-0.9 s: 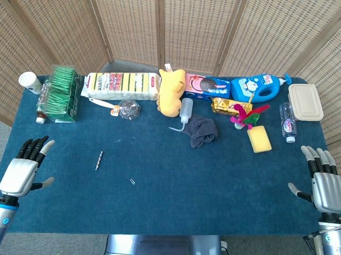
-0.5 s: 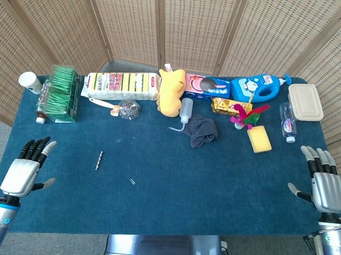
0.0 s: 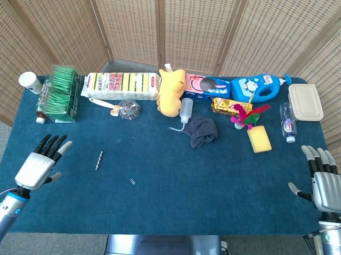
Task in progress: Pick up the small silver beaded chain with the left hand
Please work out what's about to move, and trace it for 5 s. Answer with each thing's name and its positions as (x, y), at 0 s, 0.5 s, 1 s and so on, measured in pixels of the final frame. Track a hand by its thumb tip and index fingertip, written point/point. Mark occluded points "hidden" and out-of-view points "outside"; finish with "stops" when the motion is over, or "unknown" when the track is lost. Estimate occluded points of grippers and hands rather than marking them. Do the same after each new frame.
left robot hand: (61, 173)/(71, 142) (88, 167)/(104, 150) (93, 164)/(105, 149) (97, 164)/(110, 147) (101, 162)/(114, 146) (107, 161)/(121, 146) (113, 161)/(130, 145) (111, 164)/(122, 154) (109, 166)/(115, 164) (107, 165)/(112, 161) (108, 163)/(113, 160)

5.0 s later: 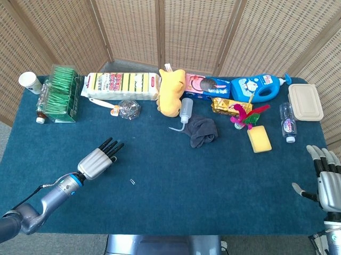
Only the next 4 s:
silver beaded chain: hidden hidden hidden hidden hidden hidden (113, 164) (116, 177) (116, 181)
left robot hand: (108, 163)/(113, 160) (108, 162)/(114, 160) (109, 162)/(114, 160) (110, 162)/(114, 160) (108, 161)/(113, 158) (106, 159)/(111, 156) (109, 163)/(114, 159) (113, 180)/(116, 175) (113, 183)/(115, 179)

